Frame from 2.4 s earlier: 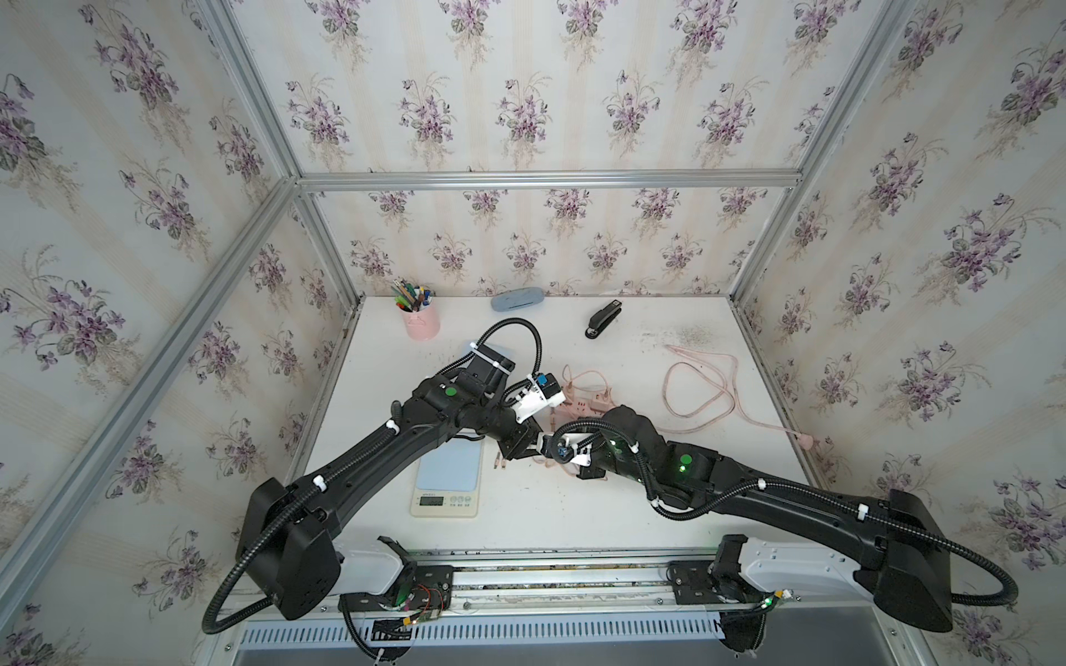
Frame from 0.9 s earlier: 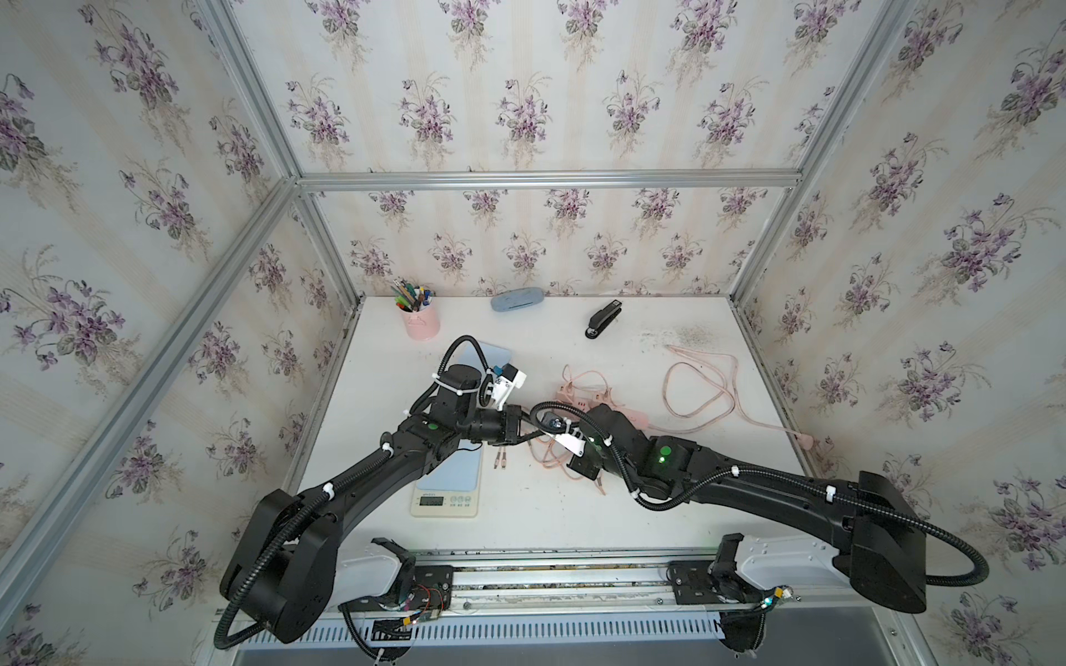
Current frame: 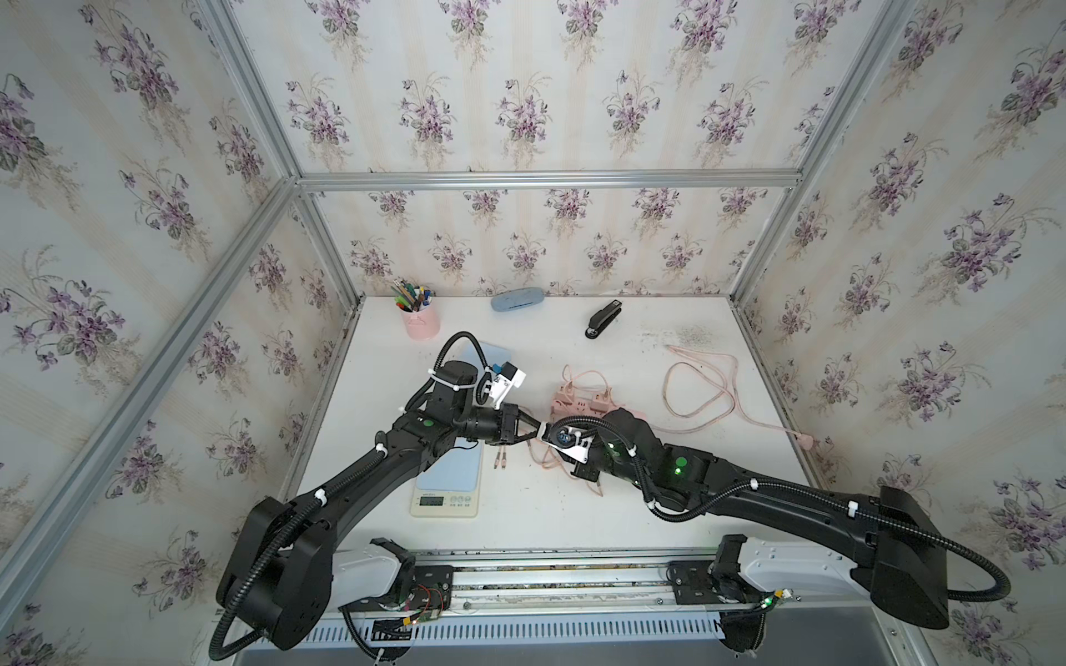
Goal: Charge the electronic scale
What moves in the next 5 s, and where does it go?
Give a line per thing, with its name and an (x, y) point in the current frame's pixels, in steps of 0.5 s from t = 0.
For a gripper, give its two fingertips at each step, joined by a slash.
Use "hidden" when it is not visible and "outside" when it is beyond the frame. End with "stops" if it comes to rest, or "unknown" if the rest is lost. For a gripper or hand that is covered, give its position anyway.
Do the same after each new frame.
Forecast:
left gripper: (543, 425)/(540, 435) (501, 425)/(503, 444) (460, 426)/(467, 453) (453, 438)/(457, 465) (459, 438)/(458, 467) (458, 439)/(454, 472) stops
right gripper: (546, 433)/(546, 441) (523, 455)/(523, 463) (499, 477)/(499, 485) (490, 485)/(490, 493) (494, 487)/(494, 496) (496, 488)/(496, 496) stops

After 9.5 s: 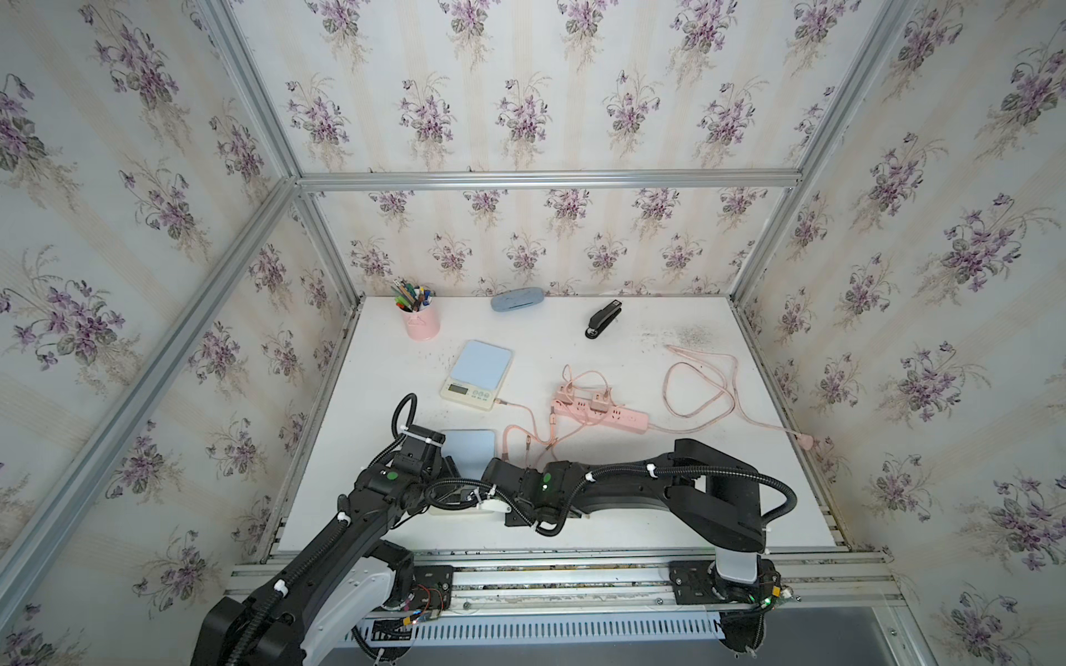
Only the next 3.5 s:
left gripper: (453, 458)/(458, 490) (455, 452)/(459, 483) (463, 421)/(471, 451) (445, 369)/(448, 401) (451, 386)/(450, 416) (448, 398)/(448, 426) (456, 388)/(456, 416) (456, 388)/(456, 416)
right gripper: (490, 495)/(490, 503) (486, 490)/(486, 499) (485, 481)/(485, 496) (610, 374)/(611, 406) (685, 368)/(675, 398) (680, 391)/(671, 420) (678, 380)/(671, 410) (678, 380)/(671, 410)

